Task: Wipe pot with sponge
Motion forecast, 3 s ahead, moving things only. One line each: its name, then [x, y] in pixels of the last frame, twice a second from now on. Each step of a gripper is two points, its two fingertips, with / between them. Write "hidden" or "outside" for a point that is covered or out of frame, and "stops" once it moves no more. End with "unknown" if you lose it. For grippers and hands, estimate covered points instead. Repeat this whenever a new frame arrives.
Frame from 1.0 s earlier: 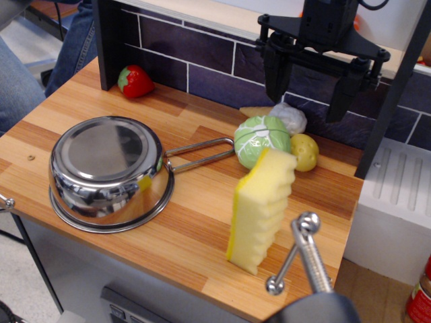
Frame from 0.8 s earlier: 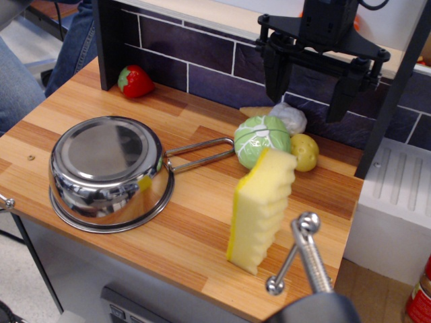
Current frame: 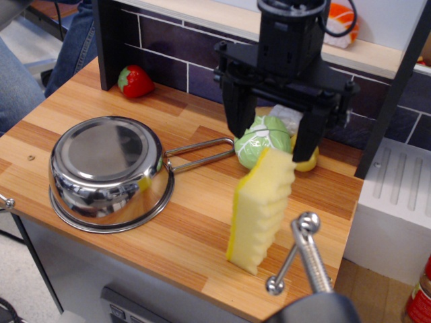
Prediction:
yellow sponge: [261, 209] [261, 209] [261, 209] [230, 187] [167, 128] [127, 122] [108, 143]
steel pot with handle: [113, 174] [113, 174] [113, 174] [113, 174] [113, 174] [113, 174] [124, 184]
black robot gripper: [238, 137]/[300, 161] [230, 163]/[289, 190] [230, 189]/[285, 217] [209, 157]/[244, 175] [142, 89]/[171, 103] [95, 85]/[123, 100] [63, 113]/[89, 127]

